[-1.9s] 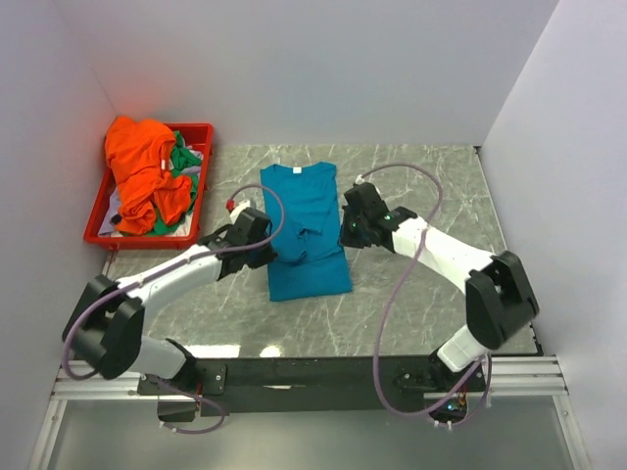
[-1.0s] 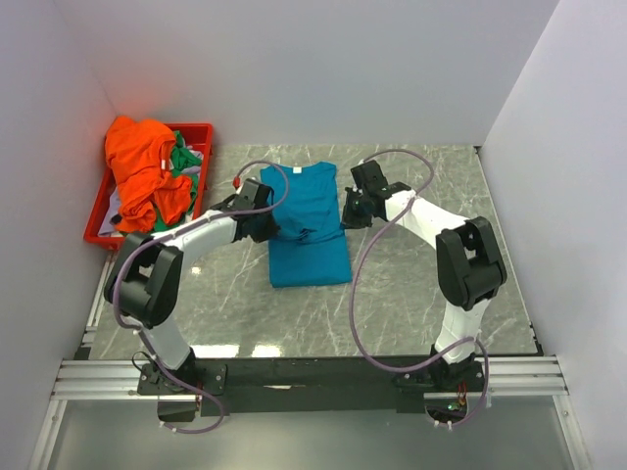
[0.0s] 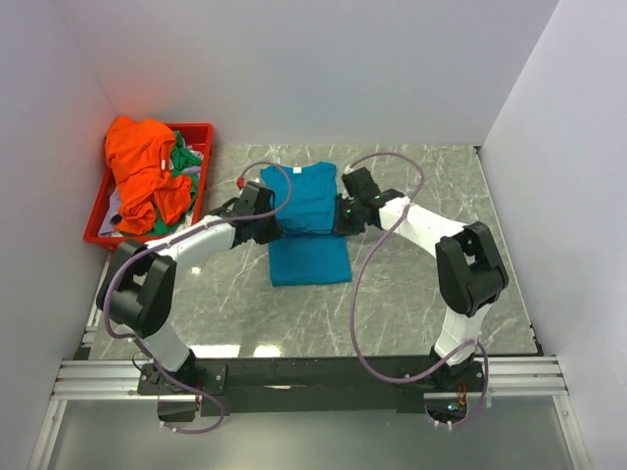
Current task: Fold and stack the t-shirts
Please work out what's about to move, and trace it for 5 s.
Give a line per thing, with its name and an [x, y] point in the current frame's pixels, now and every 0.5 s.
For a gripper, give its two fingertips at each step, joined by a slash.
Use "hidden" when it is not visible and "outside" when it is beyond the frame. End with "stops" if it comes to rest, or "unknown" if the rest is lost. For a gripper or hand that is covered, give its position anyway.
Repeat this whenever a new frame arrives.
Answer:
robot's left gripper: [282, 236]/[283, 235] [297, 242]/[298, 242] [292, 220]/[293, 220] [286, 217]/[289, 216] [285, 251]/[286, 250] [287, 280]/[287, 280] [283, 284]/[283, 284] [282, 277]/[282, 277] [273, 288]/[273, 288] [263, 289]/[271, 284] [265, 289]/[273, 284]
robot's right gripper: [332, 233]/[337, 233] [318, 236]/[321, 236] [316, 225]/[321, 225] [314, 228]/[320, 228] [314, 220]/[322, 220] [303, 228]/[310, 228] [306, 225]/[319, 226] [341, 263]/[345, 264] [345, 277]/[349, 278] [343, 282]/[352, 284] [339, 280]/[346, 283]

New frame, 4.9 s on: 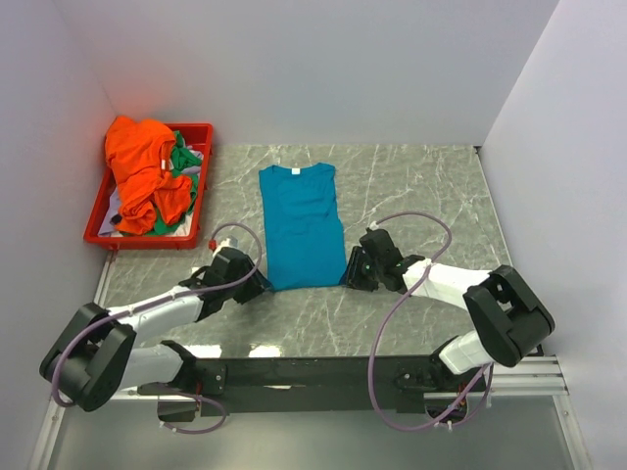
teal t-shirt: [303, 227] [303, 227] [303, 247] [302, 255] [301, 251] [300, 242] [298, 232] stops
robot's left gripper: [261, 290]/[271, 285] [274, 286]/[277, 284] [275, 305]/[275, 305] [272, 326]/[272, 326] [270, 284]/[270, 284] [262, 239]/[262, 239] [258, 208]/[258, 208] [245, 204]/[257, 195] [284, 234]/[286, 233] [293, 248]/[294, 248] [289, 236]/[290, 235]
robot's right gripper: [341, 282]/[349, 284] [340, 281]/[341, 281] [350, 294]/[350, 294] [350, 319]/[350, 319] [348, 274]/[348, 274] [337, 227]/[337, 227] [328, 197]/[328, 197] [333, 193]/[346, 197] [329, 220]/[343, 222] [325, 225]/[337, 226] [331, 228]/[331, 228]

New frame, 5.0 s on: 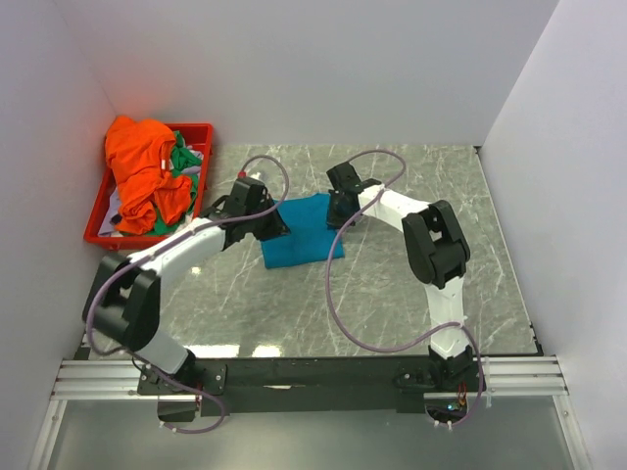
teal t-shirt: [299, 231] [342, 226] [418, 248] [449, 274] [456, 285] [456, 286] [457, 285] [461, 278] [464, 271] stops
robot's left gripper: [288, 232]/[290, 232] [286, 232]/[287, 232] [290, 236]/[292, 236] [292, 238]/[293, 238] [294, 244]/[296, 243] [294, 245]/[295, 245] [292, 246]/[293, 245] [292, 245]/[293, 244] [293, 243]/[294, 243] [292, 238]/[295, 238] [279, 235]/[283, 234]
robot's right gripper: [332, 228]/[332, 228] [377, 235]/[377, 235] [446, 269]/[446, 269] [476, 302]/[476, 302] [480, 304]/[481, 324] [470, 276]/[477, 305] [444, 269]/[453, 295] [458, 263]/[460, 290] [460, 251]/[458, 278] [463, 252]/[461, 280] [406, 236]/[424, 259]

